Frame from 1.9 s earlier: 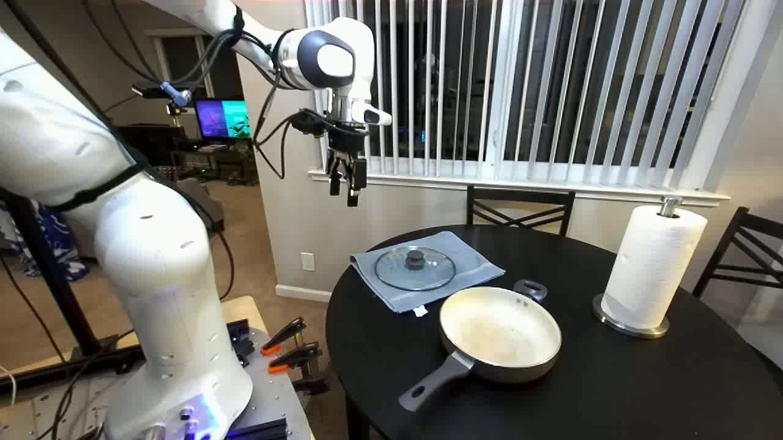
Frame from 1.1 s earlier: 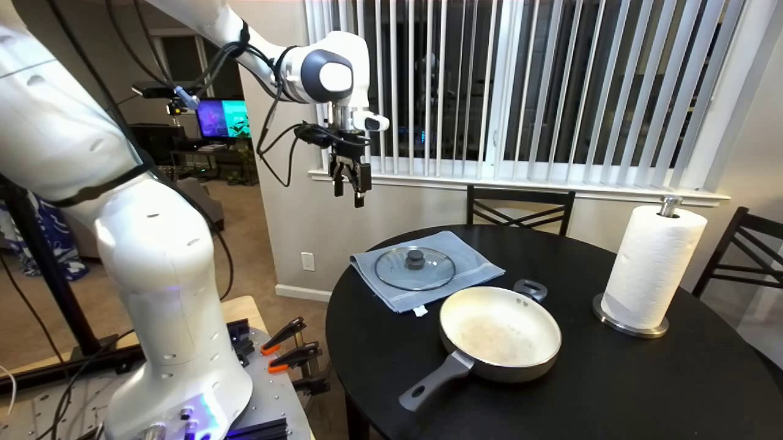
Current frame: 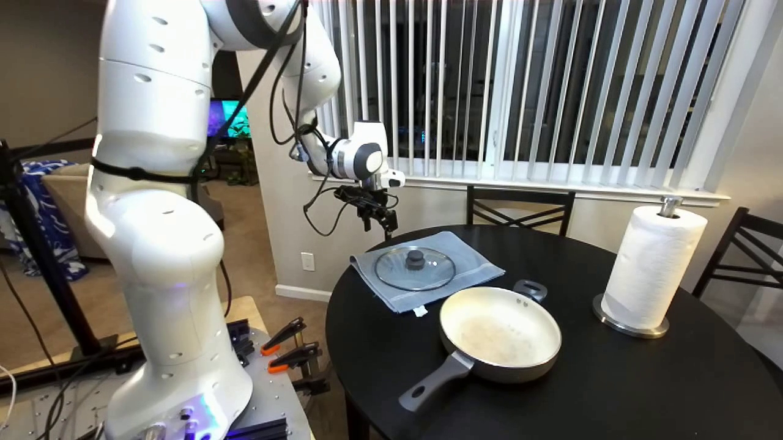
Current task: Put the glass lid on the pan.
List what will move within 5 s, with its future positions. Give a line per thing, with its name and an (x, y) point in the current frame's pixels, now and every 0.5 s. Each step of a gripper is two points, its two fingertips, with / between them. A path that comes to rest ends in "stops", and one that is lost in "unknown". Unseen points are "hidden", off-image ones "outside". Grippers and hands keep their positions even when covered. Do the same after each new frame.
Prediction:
gripper: (387, 240)/(368, 231) (411, 245)/(393, 238) (412, 257)/(395, 250) (418, 257)/(402, 249) (422, 259)/(407, 249) (416, 262)/(406, 255) (407, 264)/(404, 261) (407, 262)/(402, 258) (414, 258)/(402, 249) (422, 257)/(409, 246) (422, 258)/(409, 248)

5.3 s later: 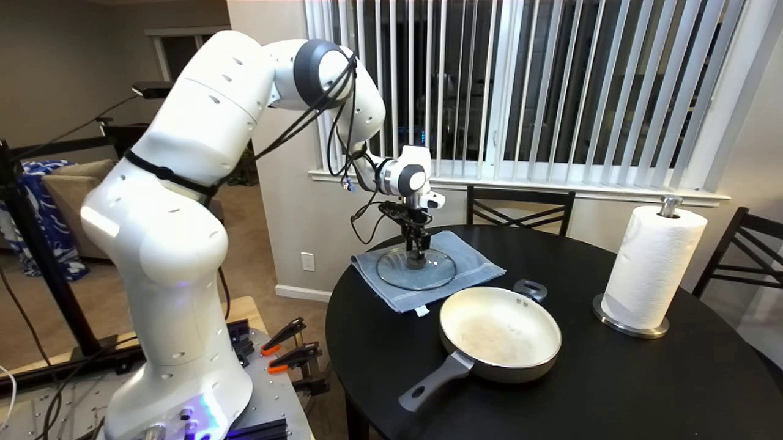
glass lid with gray knob: (416, 268) (415, 263) (416, 256) (426, 247) (445, 255) (460, 278) (474, 296) (484, 307) (489, 312) stops
gripper: (420, 259)/(410, 251) (419, 260)/(411, 254) (419, 247)/(411, 241) (424, 238)/(416, 231) (449, 243)/(442, 235) (469, 263)/(463, 252) (469, 292)/(466, 279) (478, 303)/(479, 289) (485, 297)/(486, 284) (477, 305)/(479, 293) (487, 305)/(488, 292)

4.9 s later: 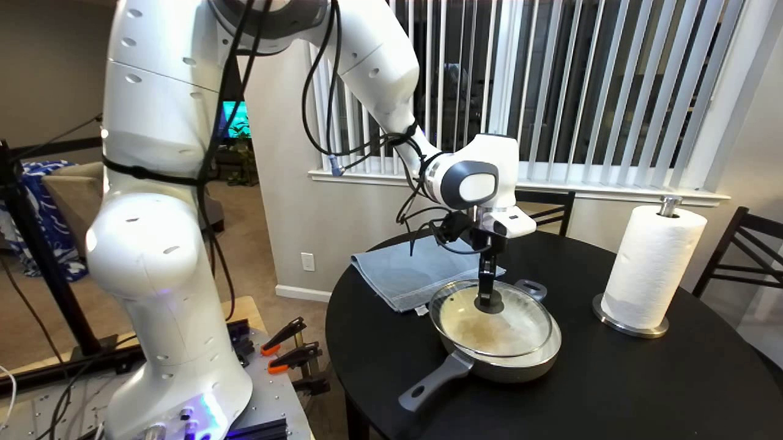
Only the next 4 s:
glass lid with gray knob: (491, 315) (499, 317) (507, 319) (505, 323) (505, 323) (504, 322) stops
gripper: (485, 305)/(486, 293) (495, 305)/(496, 293) (501, 306)/(502, 294) (501, 312)/(502, 300) (501, 312)/(502, 300) (500, 312)/(501, 299) (498, 308)/(499, 296) (494, 306)/(495, 294) (495, 304)/(496, 286)

